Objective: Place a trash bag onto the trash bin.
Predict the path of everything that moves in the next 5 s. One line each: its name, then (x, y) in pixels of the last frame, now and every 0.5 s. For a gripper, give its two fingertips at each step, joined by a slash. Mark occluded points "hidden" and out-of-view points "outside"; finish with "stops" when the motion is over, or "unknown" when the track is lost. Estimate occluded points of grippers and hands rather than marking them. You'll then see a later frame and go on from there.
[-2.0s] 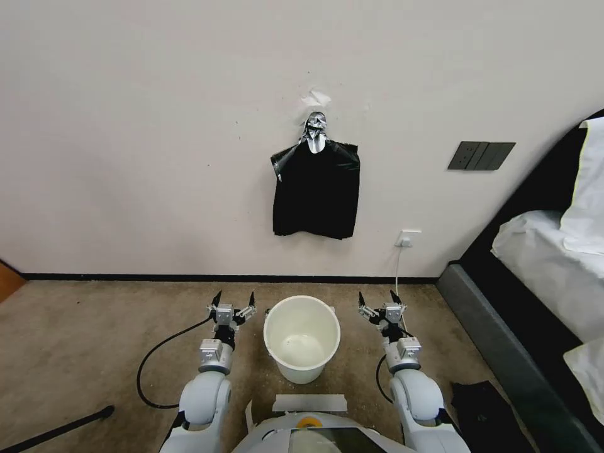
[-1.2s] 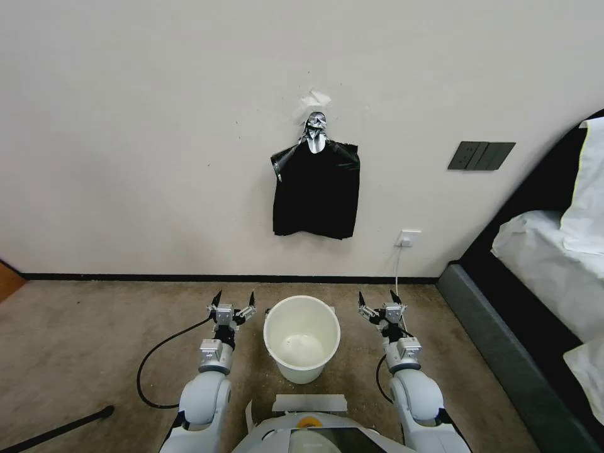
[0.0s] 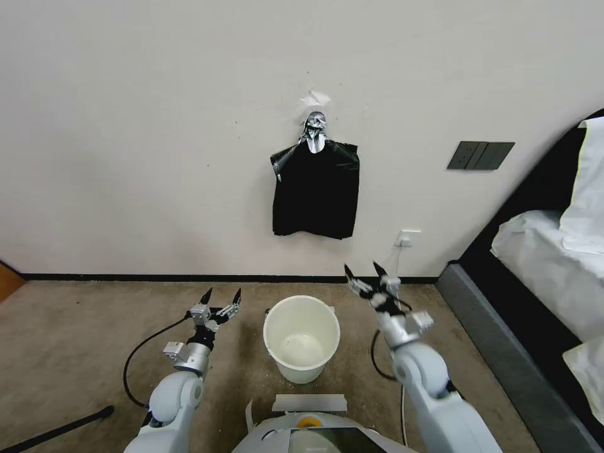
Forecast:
robot's left gripper: (213, 290)/(241, 290) (210, 286)/(239, 285) (212, 289)/(239, 288) (211, 289)/(239, 288) (211, 291)/(239, 290) (211, 292)/(239, 290) (211, 292)/(239, 290) (209, 286)/(238, 286) (224, 254)/(251, 258) (269, 182)/(292, 189) (294, 176)/(319, 181)
robot's right gripper: (371, 259)/(343, 262) (351, 176)/(323, 172) (340, 138)/(310, 130) (327, 140)/(303, 136) (319, 138)/(310, 136) (315, 138)/(315, 138) (323, 165)/(323, 165) (307, 204)/(306, 204) (304, 232)/(304, 232) (297, 233)/(296, 233) (301, 228)/(301, 228)

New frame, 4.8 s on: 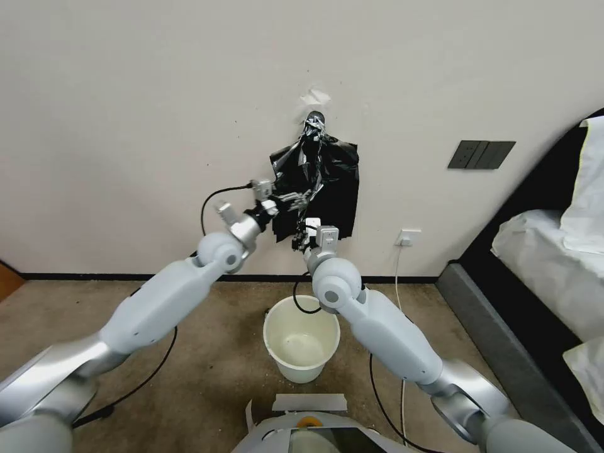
black plastic trash bag: (313, 187) (313, 186) (313, 186) (313, 186) (313, 186) (312, 186) (311, 187) (309, 193) (304, 204) (299, 216) (301, 243)
robot's left gripper: (294, 175)/(319, 182) (287, 178)/(303, 180) (294, 178)/(310, 181) (299, 180)/(318, 184) (301, 182)/(306, 183) (300, 180)/(300, 180) (300, 179)/(300, 179) (296, 179)/(296, 179) (296, 178)/(296, 178) (276, 200)/(276, 200) (281, 221)/(281, 221)
robot's right gripper: (298, 229)/(298, 229) (304, 228)/(303, 228) (302, 228)/(302, 228) (303, 225)/(303, 225) (302, 221)/(302, 221) (330, 194)/(311, 199) (328, 159)/(298, 182) (323, 169)/(308, 179) (316, 174)/(316, 174) (312, 212)/(312, 212) (327, 243)/(327, 243)

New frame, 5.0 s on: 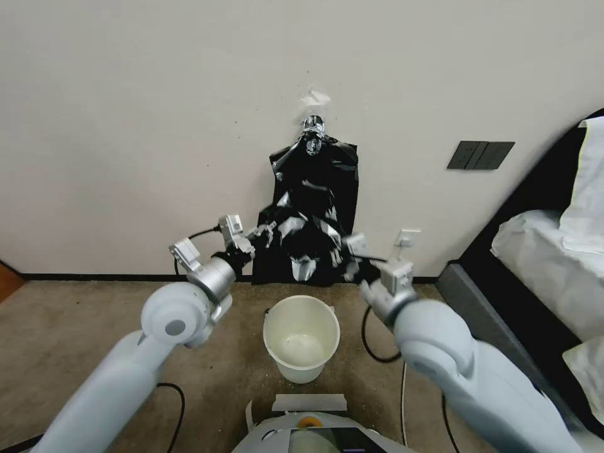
black plastic trash bag: (301, 243) (310, 275) (307, 292) (305, 309) (303, 330) (300, 346) (301, 356) (300, 352) (305, 354) stops
robot's left gripper: (281, 221)/(281, 221) (292, 254)/(293, 254) (293, 277)/(293, 277) (284, 301)/(284, 301) (273, 327)/(273, 327) (263, 342)/(263, 342) (259, 358)/(259, 358) (257, 351)/(258, 351) (255, 354)/(264, 354) (241, 344)/(264, 354) (235, 341)/(256, 360)
robot's right gripper: (327, 243)/(327, 243) (344, 271)/(343, 271) (335, 293)/(334, 293) (335, 311)/(334, 311) (329, 337)/(329, 337) (330, 349)/(330, 349) (331, 363)/(331, 363) (334, 358)/(333, 358) (347, 357)/(339, 361) (358, 352)/(337, 371) (358, 342)/(335, 367)

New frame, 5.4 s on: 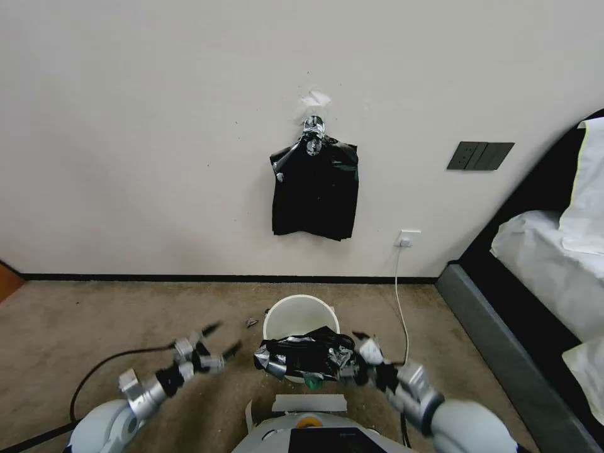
black plastic trash bag: (309, 356) (309, 356) (309, 356) (303, 357) (291, 359) (278, 357) (265, 340) stops
white plastic trash bin: (301, 337) (301, 337) (301, 337) (298, 336) (291, 334) (285, 331) (285, 327) (290, 335) stops
robot's left gripper: (214, 311)/(236, 326) (187, 293)/(220, 295) (197, 308)/(228, 309) (199, 312)/(231, 314) (200, 313)/(231, 314) (202, 313)/(233, 314) (198, 312)/(230, 313) (206, 311)/(236, 312) (229, 323)/(255, 325) (218, 315)/(246, 312) (206, 319)/(235, 313)
robot's right gripper: (349, 321)/(322, 344) (324, 291)/(307, 314) (314, 293)/(302, 315) (303, 299)/(297, 311) (304, 303)/(302, 308) (308, 305)/(307, 305) (319, 319)/(318, 319) (322, 331)/(321, 330) (331, 325)/(315, 320) (316, 305)/(288, 310) (287, 315)/(258, 320)

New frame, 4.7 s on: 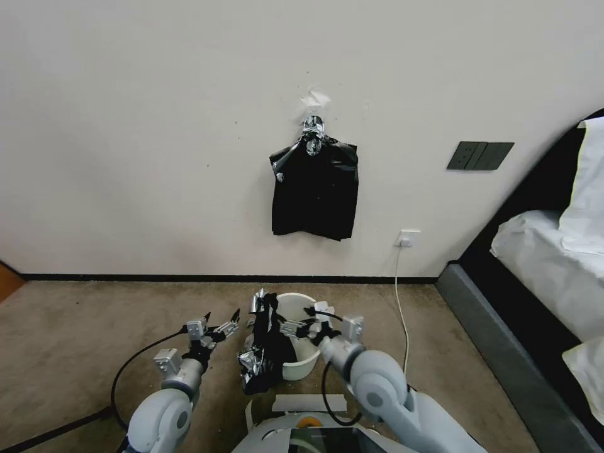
black plastic trash bag: (266, 343) (266, 343) (266, 342) (266, 341) (265, 341) (265, 340) (264, 340) (262, 336) (266, 324) (269, 312) (272, 302)
white plastic trash bin: (293, 336) (293, 336) (293, 336) (293, 336) (292, 336) (291, 336) (289, 336) (286, 337) (282, 333) (278, 330) (274, 325)
robot's left gripper: (209, 315)/(238, 310) (207, 321)/(236, 315) (210, 321)/(239, 316) (221, 325)/(248, 323) (241, 328)/(263, 326) (253, 329)/(271, 328) (262, 329)/(266, 329) (256, 325)/(257, 325) (251, 317)/(251, 317) (252, 313)/(252, 313) (245, 303)/(246, 303)
robot's right gripper: (300, 309)/(272, 314) (283, 319)/(255, 324) (275, 320)/(257, 323) (267, 321)/(265, 322) (268, 319)/(268, 319) (271, 319)/(270, 319) (272, 319)/(271, 319) (269, 319)/(269, 319) (269, 292)/(269, 292) (296, 280)/(296, 280) (314, 291)/(314, 291)

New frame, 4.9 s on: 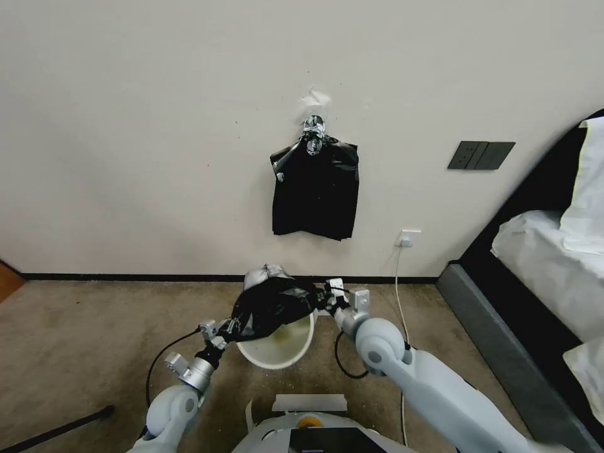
black plastic trash bag: (272, 302) (271, 304) (270, 307) (260, 292) (260, 289) (264, 295) (266, 297) (268, 299) (267, 299) (265, 301) (261, 306)
white plastic trash bin: (275, 327) (270, 318) (268, 313) (265, 300) stops
robot's left gripper: (246, 305)/(246, 305) (241, 297)/(242, 296) (236, 292)/(236, 292) (233, 294)/(234, 293) (237, 298)/(237, 298) stops
robot's right gripper: (313, 288)/(313, 288) (313, 308)/(313, 308) (312, 318)/(312, 319) (308, 323)/(307, 324) (333, 296)/(316, 302) (337, 253)/(307, 262) (298, 287)/(284, 323) (288, 286)/(276, 315) (281, 297)/(276, 308) (273, 304)/(273, 305) (274, 337)/(273, 337)

